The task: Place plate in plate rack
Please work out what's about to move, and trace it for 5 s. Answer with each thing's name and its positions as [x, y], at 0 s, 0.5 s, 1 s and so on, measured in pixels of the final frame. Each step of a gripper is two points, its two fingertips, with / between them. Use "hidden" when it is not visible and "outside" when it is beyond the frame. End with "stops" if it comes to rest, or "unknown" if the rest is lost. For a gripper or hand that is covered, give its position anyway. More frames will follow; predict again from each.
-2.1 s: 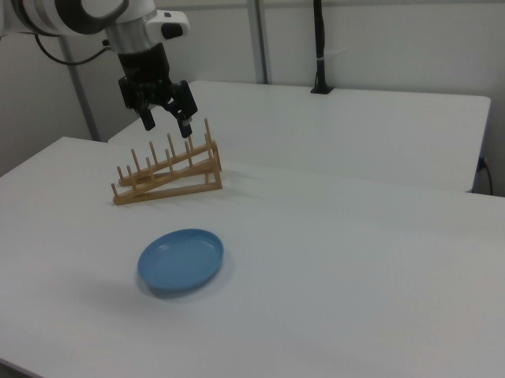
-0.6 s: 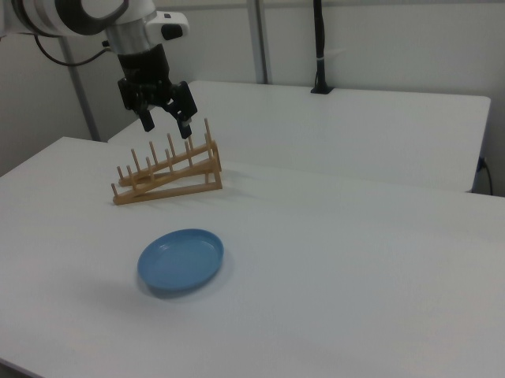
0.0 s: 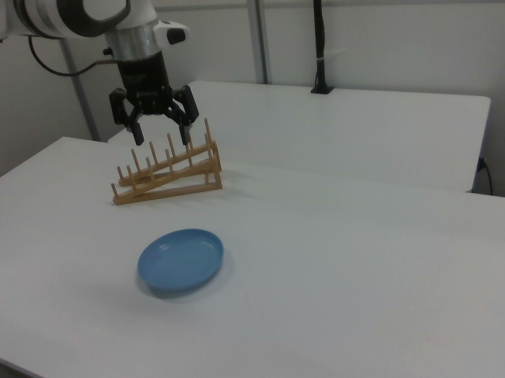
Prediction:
blue plate: [181, 261] [181, 261] [181, 261] [181, 261] [181, 260] [185, 256] [188, 258] [197, 243] [198, 217] [185, 174] [172, 131]
gripper: [186, 143]/[144, 143] [187, 169]/[145, 168] [210, 211]/[170, 209] [233, 248]/[196, 243] [240, 272]/[205, 265] [239, 281]/[214, 274] [228, 274]/[221, 272] [231, 257]/[226, 256] [228, 196]/[226, 196] [205, 135]/[203, 135] [178, 105]/[177, 105]

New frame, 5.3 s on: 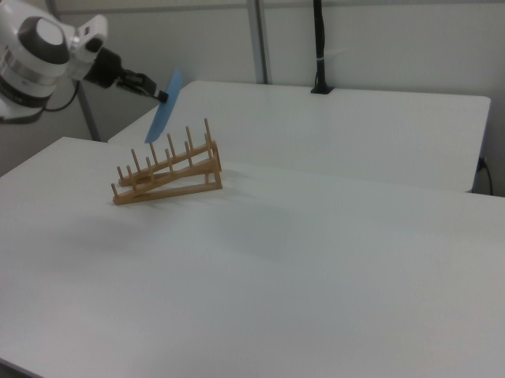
blue plate: [165, 106] [158, 111] [157, 117] [159, 125] [161, 133] [162, 138] [162, 143] stops
gripper: [165, 98]/[164, 98] [152, 107]/[151, 107] [156, 120]/[155, 119] [154, 123]/[153, 122] [157, 134]/[157, 134] [160, 140]/[156, 138] [155, 135]/[147, 128] [125, 123]/[117, 112] [101, 121]/[90, 110] [115, 126]/[98, 113] [158, 127]/[127, 119]

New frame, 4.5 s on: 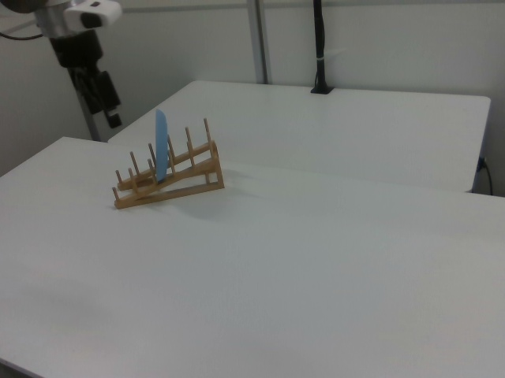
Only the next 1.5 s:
gripper: [117, 126]/[99, 113] [159, 127]/[128, 119] [173, 132]/[139, 125] [174, 132]/[140, 126]

